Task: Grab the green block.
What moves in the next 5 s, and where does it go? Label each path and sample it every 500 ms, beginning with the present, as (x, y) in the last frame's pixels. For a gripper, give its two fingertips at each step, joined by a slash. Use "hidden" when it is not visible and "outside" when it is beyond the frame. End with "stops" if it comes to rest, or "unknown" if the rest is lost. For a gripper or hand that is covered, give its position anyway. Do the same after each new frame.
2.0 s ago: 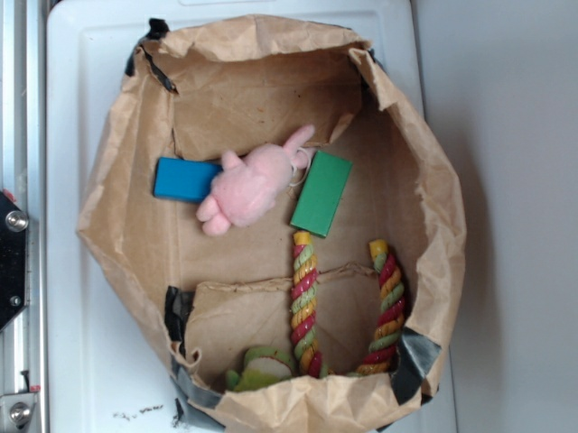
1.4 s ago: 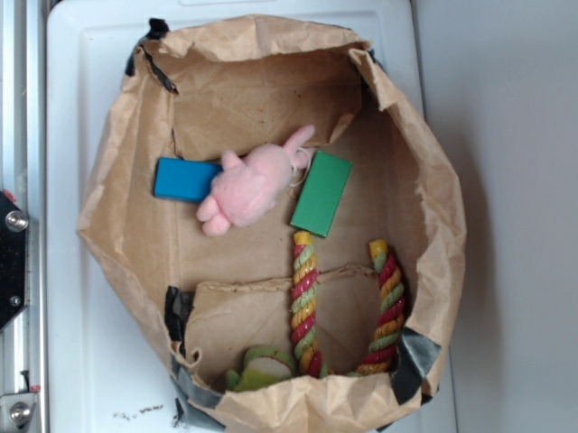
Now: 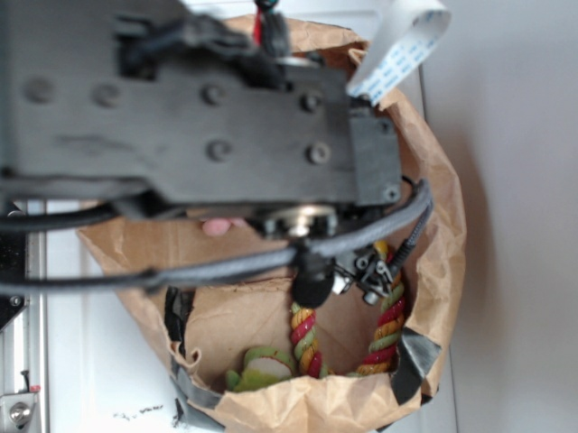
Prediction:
robot gripper: (239, 188)/(321, 206) (264, 201)/(335, 220) (259, 215)/(330, 229) (265, 211)/(333, 225) (271, 206)/(336, 220) (280, 204)/(343, 216) (301, 210)/(367, 215) (300, 213)/(364, 213) (291, 234)/(352, 233) (249, 237)/(309, 240) (249, 236)/(311, 239)

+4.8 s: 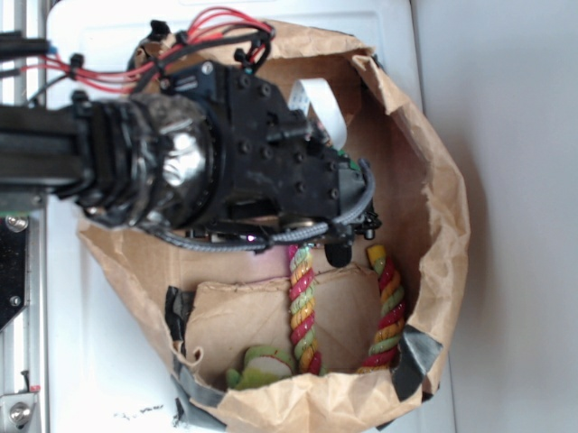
pink plush bunny: (253, 173) (253, 170) (257, 147) (259, 135) (259, 135) (259, 135) (259, 135) (256, 133) (250, 119) (246, 111) (248, 109)
robot gripper: (250, 237)/(311, 240) (248, 233)/(311, 238) (268, 200)/(333, 204) (290, 167)/(355, 176) (303, 158)/(366, 170) (314, 156)/(373, 168) (319, 162)/(376, 171) (306, 175)/(364, 183) (303, 172)/(363, 183) (302, 167)/(361, 181) (306, 166)/(356, 181)

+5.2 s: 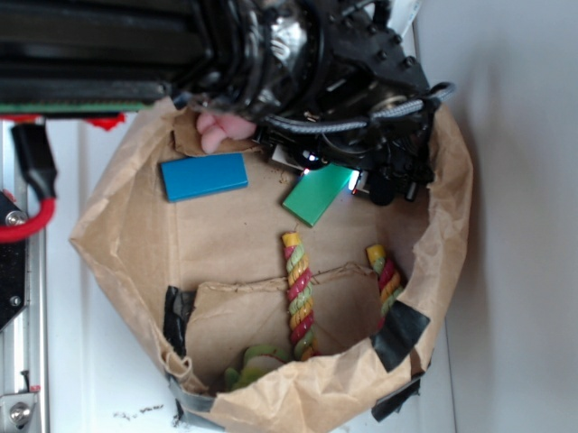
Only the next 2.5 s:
green block: (321, 187) (317, 188) (299, 193) (281, 197) (254, 189) (230, 180)
robot gripper: (309, 165)/(353, 180) (306, 165)/(350, 182) (291, 165)/(337, 189) (277, 164)/(323, 196) (247, 161)/(297, 196) (221, 158)/(274, 194)

